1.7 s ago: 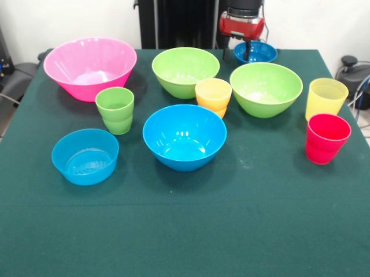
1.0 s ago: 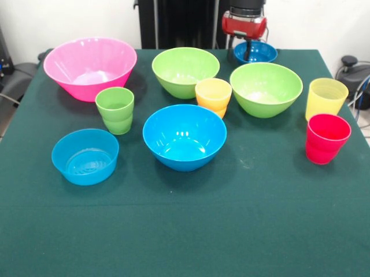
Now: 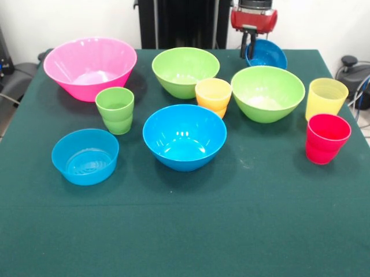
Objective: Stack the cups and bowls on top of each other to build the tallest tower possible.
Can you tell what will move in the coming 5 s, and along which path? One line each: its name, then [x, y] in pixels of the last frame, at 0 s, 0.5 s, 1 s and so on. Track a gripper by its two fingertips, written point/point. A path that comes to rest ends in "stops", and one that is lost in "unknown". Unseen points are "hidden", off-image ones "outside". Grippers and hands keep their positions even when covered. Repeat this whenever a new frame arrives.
small dark blue bowl: [266, 56] [270, 34] [271, 17] [262, 33] [260, 52] [257, 56] [254, 55] [253, 56] [251, 57] [242, 55] [220, 56]
gripper: [248, 58]/[248, 58] [252, 35]/[252, 35] [254, 11]/[254, 11] [242, 28]/[242, 28] [241, 52]/[241, 52] [237, 57]/[237, 57] [231, 54]/[231, 54] [230, 55]/[230, 55] [226, 58]/[226, 58] [220, 54]/[220, 54] [195, 53]/[195, 53]

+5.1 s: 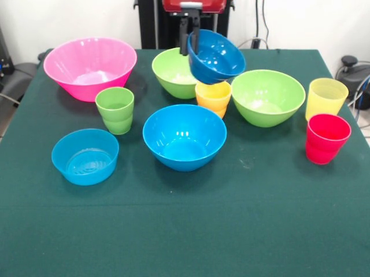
small dark blue bowl: [216, 57] [226, 68] [233, 72] [230, 75] [228, 79] [237, 76] [243, 72] [243, 71] [237, 72] [237, 74] [242, 74]
gripper: [190, 54]/[190, 54] [195, 65]/[195, 65] [215, 71]/[215, 71] [208, 73]/[208, 73] [203, 77]/[203, 77] [213, 78]/[213, 78] [221, 74]/[221, 74] [221, 72]/[221, 72] [214, 73]/[214, 73] [211, 76]/[211, 76] [219, 78]/[219, 78]

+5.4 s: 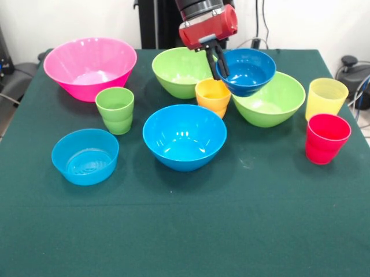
small dark blue bowl: [246, 72] [232, 63] [224, 58] [238, 57] [247, 58] [238, 60] [222, 63] [211, 68] [214, 72] [220, 73] [220, 73]
gripper: [224, 77]/[224, 77] [210, 67]/[210, 67] [201, 63]/[201, 63] [217, 64]/[217, 64] [229, 64]/[229, 64] [219, 66]/[219, 66] [200, 67]/[200, 67] [186, 75]/[186, 75] [192, 79]/[192, 79] [200, 79]/[200, 79] [199, 80]/[199, 80]

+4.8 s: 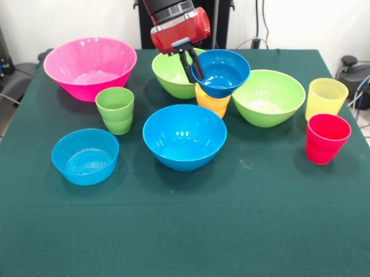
small dark blue bowl: [220, 73] [219, 73] [216, 74] [215, 74] [213, 73] [214, 70] [219, 66] [223, 62] [218, 62] [213, 62] [221, 62]
gripper: [199, 79]/[199, 79] [198, 80]/[198, 80] [196, 80]/[196, 80] [194, 80]/[194, 80] [192, 79]/[192, 79] [194, 77]/[194, 77] [199, 71]/[199, 71] [205, 67]/[205, 67] [199, 67]/[199, 67] [192, 67]/[192, 67] [202, 67]/[202, 67]

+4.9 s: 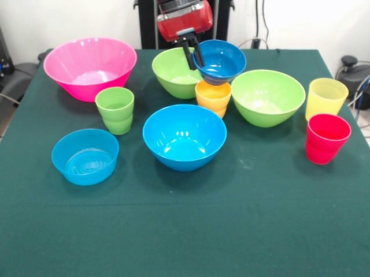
small dark blue bowl: [219, 62] [229, 62] [225, 62] [221, 63] [223, 64] [227, 64] [226, 66] [228, 68] [226, 69] [219, 68] [220, 69]
gripper: [196, 67]/[196, 67] [209, 67]/[209, 67] [206, 67]/[206, 67] [200, 68]/[200, 68] [201, 68]/[201, 68] [205, 68]/[205, 68] [205, 70]/[205, 70] [205, 72]/[205, 72] [206, 74]/[206, 74] [196, 72]/[196, 72] [197, 72]/[197, 72]

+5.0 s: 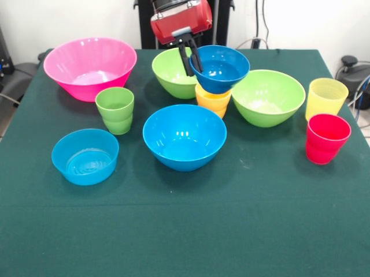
small dark blue bowl: [220, 69] [221, 70] [220, 72] [216, 74] [214, 76] [210, 76] [209, 74] [209, 73] [212, 73] [213, 73] [214, 71]
gripper: [197, 72]/[197, 72] [200, 74]/[200, 74] [201, 75]/[201, 75] [195, 77]/[195, 77] [192, 79]/[192, 79] [188, 79]/[188, 79] [186, 75]/[186, 75] [187, 75]/[187, 75] [189, 76]/[189, 76] [192, 76]/[192, 76] [195, 75]/[195, 75]

